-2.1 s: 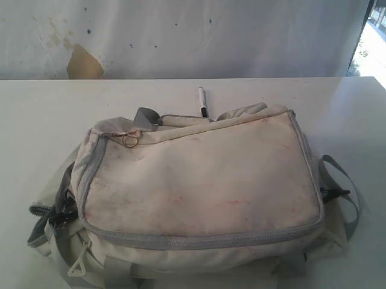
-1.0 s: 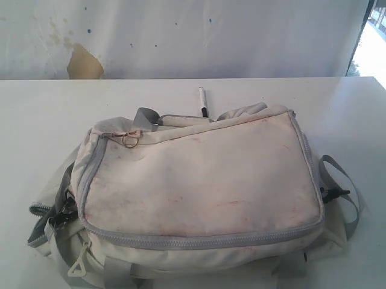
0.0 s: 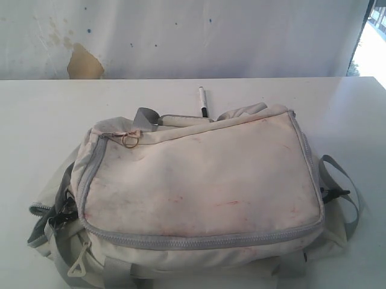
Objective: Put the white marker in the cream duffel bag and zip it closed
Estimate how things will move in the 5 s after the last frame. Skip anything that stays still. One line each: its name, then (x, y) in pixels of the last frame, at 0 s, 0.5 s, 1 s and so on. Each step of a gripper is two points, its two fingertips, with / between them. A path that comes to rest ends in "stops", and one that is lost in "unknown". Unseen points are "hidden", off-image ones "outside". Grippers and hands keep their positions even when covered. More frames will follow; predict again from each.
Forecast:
robot's left gripper: outside outside (3, 150)/(26, 138) (64, 127)/(78, 112) (80, 138)/(98, 116) (96, 143)/(106, 122) (103, 131)/(104, 129) stops
robot's right gripper: outside outside (311, 128)/(330, 128) (256, 140)/(274, 137) (200, 131)/(218, 129) (142, 132)/(166, 128) (120, 126)/(145, 126) (122, 143)/(146, 143) (121, 136)/(142, 135) (124, 140)/(136, 139) (111, 147)/(123, 144)

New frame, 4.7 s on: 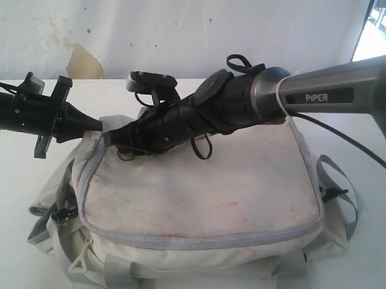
cream duffel bag: (194, 196) (195, 194) (196, 192) (195, 193) (184, 193) stops
robot's left gripper: (102, 132)/(103, 129) (104, 124)/(105, 121) (103, 120)/(104, 117) (102, 120)/(103, 118) (89, 128)/(90, 126) (89, 135)/(94, 124) (71, 156)/(90, 133) (56, 161)/(79, 139) stops
robot's right gripper: (118, 149)/(130, 148) (104, 147)/(117, 144) (99, 182)/(111, 177) (105, 209)/(117, 204) (141, 220)/(142, 220) (135, 220)/(135, 220) (127, 229)/(153, 219) (62, 256)/(102, 242) (37, 273)/(75, 262) (46, 252)/(78, 242) (61, 257)/(84, 248)

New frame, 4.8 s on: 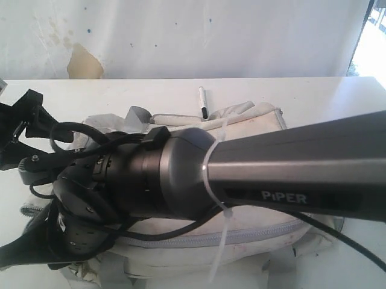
robot's left gripper: (54, 163)/(78, 139) (54, 163)/(78, 139) (53, 163)/(78, 139) (53, 163)/(77, 139) (54, 163)/(78, 140) (62, 171)/(83, 144) (77, 184)/(89, 160) (96, 180)/(100, 173) (99, 176)/(100, 174) (99, 182)/(100, 180) (88, 180)/(89, 178)
robot's right gripper: (57, 255)/(82, 246) (70, 251)/(83, 246) (69, 250)/(83, 245) (72, 245)/(75, 244) (76, 243)/(78, 243) (78, 232)/(79, 232) (79, 222)/(80, 222) (78, 222)/(80, 221) (94, 236)/(95, 235) (124, 249)/(125, 249) (174, 230)/(175, 229)

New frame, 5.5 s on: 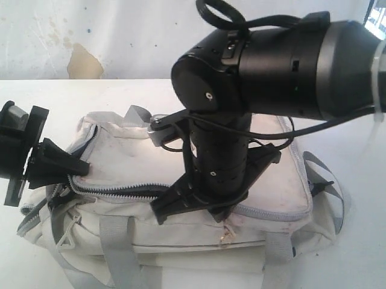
robot's left gripper: (89, 176)/(90, 174) (90, 175)/(91, 173) (90, 175)/(91, 173) (89, 175)/(90, 173) (80, 191)/(94, 166) (58, 181)/(82, 158) (43, 164)/(72, 144) (48, 171)/(70, 152) (63, 192)/(82, 171) stops
robot's right gripper: (220, 219)/(221, 219) (291, 220)/(291, 219) (317, 225)/(318, 224) (302, 223)/(318, 217) (267, 218)/(292, 208) (268, 212)/(293, 200) (215, 185)/(237, 173) (235, 153)/(260, 145) (246, 118)/(267, 119) (210, 79)/(230, 83) (197, 89)/(215, 91)

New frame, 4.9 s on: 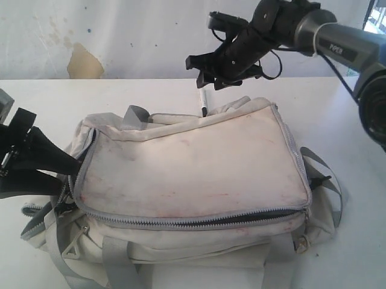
robot's left gripper: (64, 192)/(82, 171) (62, 193)/(81, 173) (61, 190)/(80, 170) (60, 187)/(80, 168) (57, 181)/(77, 163) (56, 180)/(77, 162) (55, 178)/(76, 160) (55, 178)/(76, 160) (54, 178)/(76, 160) (53, 175)/(75, 158) (33, 187)/(59, 173)
robot's right gripper: (196, 84)/(214, 87) (201, 90)/(217, 87) (200, 96)/(215, 93) (226, 77)/(239, 82) (207, 74)/(216, 79) (205, 87)/(214, 90) (211, 87)/(211, 87) (204, 92)/(204, 92) (198, 89)/(198, 90) (200, 92)/(200, 92) (222, 86)/(222, 86)

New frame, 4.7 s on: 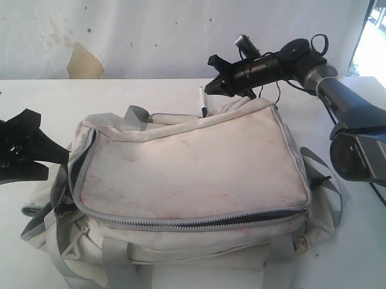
white marker with black cap: (203, 102) (203, 102) (203, 102) (203, 102) (203, 102) (203, 102) (203, 102) (203, 102) (205, 102) (219, 98) (227, 98)
robot's left gripper: (50, 176)/(72, 160) (32, 188)/(59, 174) (29, 187)/(56, 174) (29, 186)/(56, 174) (29, 186)/(55, 173) (29, 185)/(55, 173) (28, 183)/(54, 171) stops
robot's right gripper: (206, 89)/(206, 89) (223, 81)/(223, 81) (208, 90)/(208, 90) (201, 109)/(201, 109) (202, 103)/(202, 103) (200, 103)/(200, 103) (204, 101)/(204, 101) (210, 96)/(210, 96) (199, 111)/(199, 111) (197, 101)/(197, 101) (215, 89)/(227, 87)

